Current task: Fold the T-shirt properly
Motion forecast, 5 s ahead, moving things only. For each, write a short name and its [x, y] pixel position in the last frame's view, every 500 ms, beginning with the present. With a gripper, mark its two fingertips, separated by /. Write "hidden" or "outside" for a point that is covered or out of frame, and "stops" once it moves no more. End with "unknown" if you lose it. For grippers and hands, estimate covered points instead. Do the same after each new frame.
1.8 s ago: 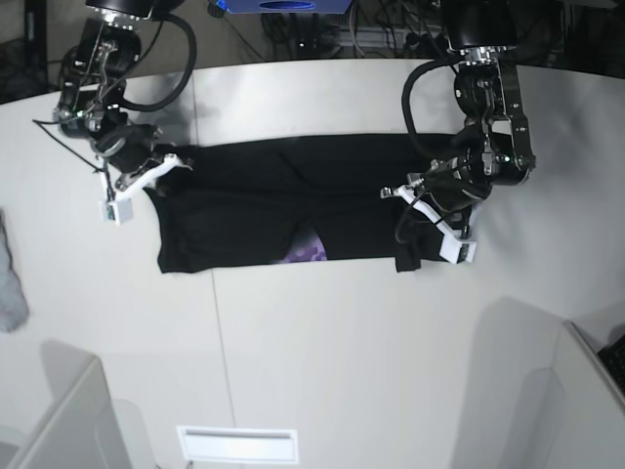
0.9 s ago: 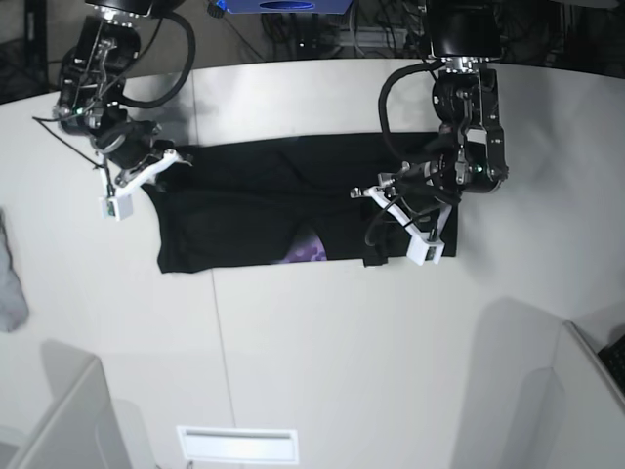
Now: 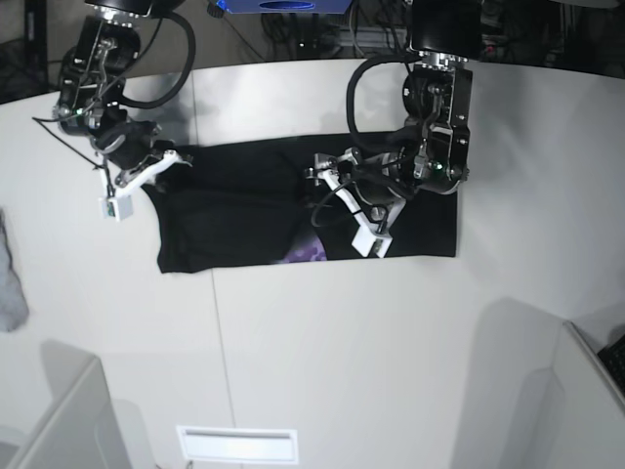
black T-shirt with sun print: [304, 200] [304, 200] [304, 200] [304, 200] [299, 202] [294, 204] [305, 205] [326, 204] [341, 203] [352, 203] [357, 203]
robot's left gripper: [332, 207]/[296, 200] [418, 209]/[413, 210] [533, 183]/[532, 183] [529, 178]/[529, 178] [480, 183]/[480, 183] [441, 200]/[441, 200] [421, 206]/[420, 206] [422, 206]/[422, 206] [431, 203]/[431, 203] [431, 201]/[431, 201] [434, 197]/[434, 197]
robot's right gripper: [173, 196]/[172, 196] [148, 226]/[143, 224] [154, 234]/[129, 226] [182, 228]/[158, 220] [192, 217]/[183, 215] [166, 235]/[163, 234] [208, 250]/[205, 250] [265, 241]/[262, 241] [315, 234]/[312, 235] [359, 223]/[356, 224] [380, 231]/[376, 231]

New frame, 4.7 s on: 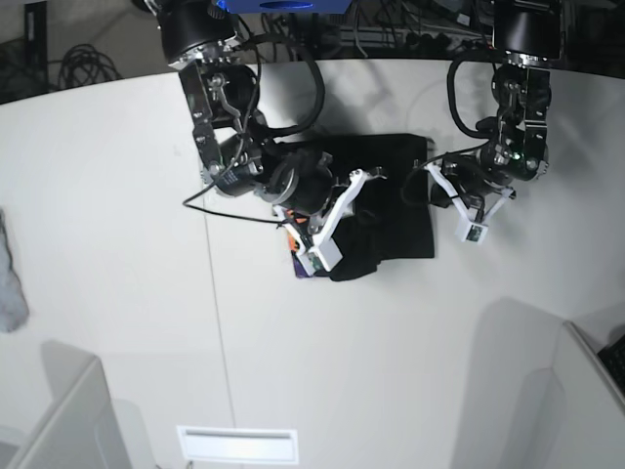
robot's left gripper: [432, 201]/[431, 201] [439, 190]/[439, 190] [491, 166]/[491, 166] [506, 162]/[506, 162] [506, 163]/[506, 163] [507, 163]/[507, 163] [528, 162]/[528, 162] [536, 157]/[536, 157] [566, 159]/[566, 159] [499, 193]/[496, 193] [449, 217]/[412, 221]
robot's right gripper: [375, 226]/[372, 226] [391, 229]/[388, 230] [386, 222]/[383, 222] [386, 226]/[383, 227] [434, 202]/[399, 215] [503, 156]/[478, 186] [378, 267]/[378, 267] [396, 246]/[396, 246] [443, 222]/[443, 222] [273, 247]/[273, 247] [225, 236]/[225, 236]

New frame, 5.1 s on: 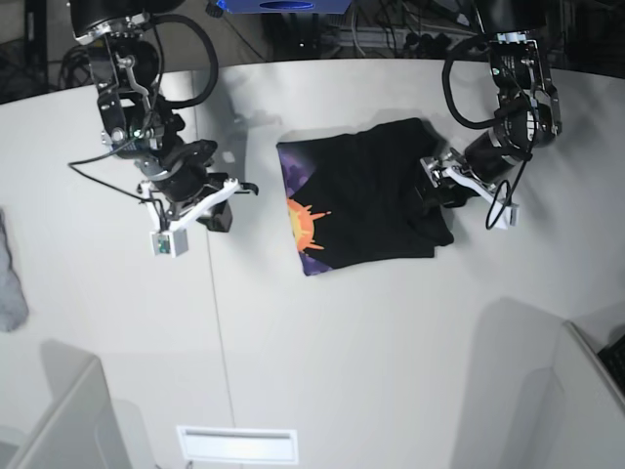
black T-shirt with sun print: [362, 196] [362, 196] [362, 195] [337, 179] [314, 178] [291, 177] [282, 180] [283, 186] [285, 194] stops
robot's left gripper: [442, 210]/[405, 216] [405, 214]/[386, 221] [380, 224]/[374, 224] [345, 219]/[342, 210] [299, 215]/[299, 206] [272, 218]/[273, 209] [257, 210]/[258, 201] [265, 221]/[266, 212] [258, 295]/[258, 245] [393, 263]/[393, 263] [476, 145]/[476, 144]
robot's right gripper: [223, 236]/[223, 236] [187, 225]/[187, 225] [120, 210]/[120, 210] [98, 169]/[98, 169] [116, 147]/[116, 147] [116, 145]/[116, 145] [119, 134]/[119, 134] [119, 138]/[119, 138] [117, 143]/[117, 143] [112, 162]/[112, 162] [93, 121]/[93, 121]

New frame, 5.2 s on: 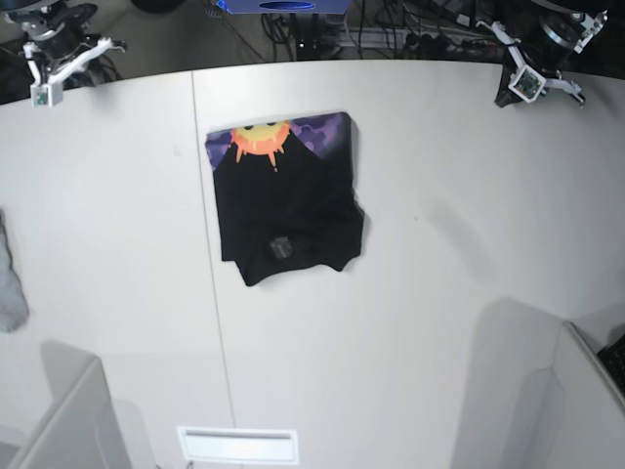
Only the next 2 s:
robot's left gripper: [499, 106]/[499, 106] outside outside [431, 9]/[431, 9] [428, 26]/[428, 26]
robot's right gripper: [90, 92]/[90, 92] outside outside outside outside

